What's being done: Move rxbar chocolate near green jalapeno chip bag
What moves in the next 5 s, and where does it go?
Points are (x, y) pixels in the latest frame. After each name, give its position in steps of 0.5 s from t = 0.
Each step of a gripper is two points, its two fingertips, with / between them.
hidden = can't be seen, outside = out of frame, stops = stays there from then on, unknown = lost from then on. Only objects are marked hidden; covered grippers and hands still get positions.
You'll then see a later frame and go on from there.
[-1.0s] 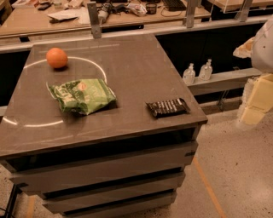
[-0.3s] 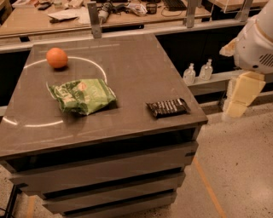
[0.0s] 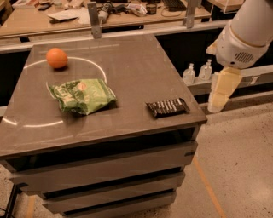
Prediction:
black rxbar chocolate bar: (168, 108) (168, 108) (168, 108) (168, 108) (168, 108) (168, 109) (169, 111) (171, 111) (175, 106) (172, 85) (157, 71)
robot gripper with yellow fingers: (207, 51)/(213, 111) (194, 60)/(199, 110) (181, 74)/(186, 114) (170, 83)/(177, 120) (163, 89)/(174, 126) (162, 97)/(171, 124) (163, 102)/(170, 121) (165, 103)/(171, 118) (169, 98)/(175, 114) (167, 76)/(172, 93) (154, 62)/(157, 79)

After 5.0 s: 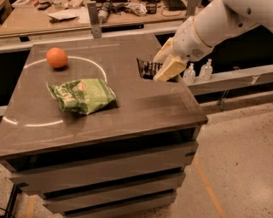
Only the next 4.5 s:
black rxbar chocolate bar: (157, 71) (139, 71) (120, 72) (105, 73) (98, 77) (107, 84) (116, 90) (119, 89) stops
robot gripper with yellow fingers: (154, 62)/(157, 79) (136, 63)/(138, 79) (118, 63)/(119, 79) (103, 65)/(104, 81) (96, 68)/(97, 85) (96, 61)/(97, 90) (96, 54)/(98, 95) (110, 53)/(113, 101) (131, 58)/(134, 106) (144, 58)/(144, 107)

